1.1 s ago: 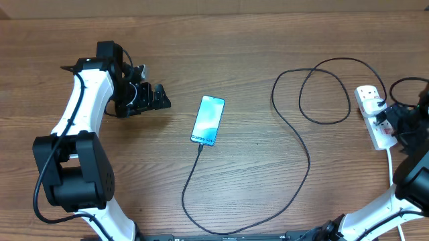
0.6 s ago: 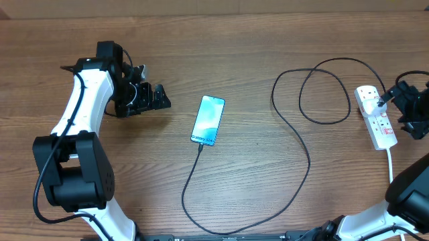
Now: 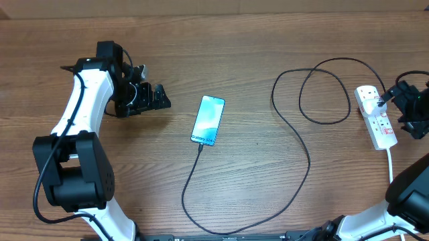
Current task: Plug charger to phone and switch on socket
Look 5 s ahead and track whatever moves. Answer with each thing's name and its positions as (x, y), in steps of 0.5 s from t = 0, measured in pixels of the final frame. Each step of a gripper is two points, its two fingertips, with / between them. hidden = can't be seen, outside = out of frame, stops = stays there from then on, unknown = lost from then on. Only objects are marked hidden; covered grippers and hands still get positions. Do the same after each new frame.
robot's left gripper: (141, 112)/(168, 105) (141, 112)/(168, 105) (142, 96)/(172, 94) (132, 92)/(165, 92) (145, 103)/(175, 107) (148, 135)/(177, 142) (145, 148)/(175, 156) (127, 142)/(161, 146) (114, 140)/(151, 142) stops

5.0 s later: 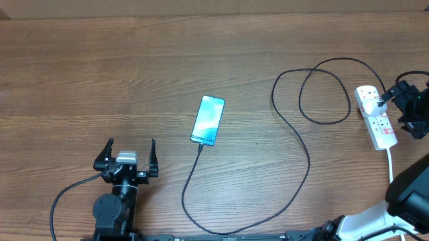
robot's right gripper: (382, 100)/(405, 126) (373, 75)/(402, 99) (302, 80)/(337, 89) (291, 127)/(322, 131) (284, 126)/(314, 129) (282, 132)/(310, 134) (283, 145)/(310, 148) (285, 150)/(312, 152) (288, 143)/(317, 139) (300, 138)/(333, 133) (303, 137)/(335, 133)

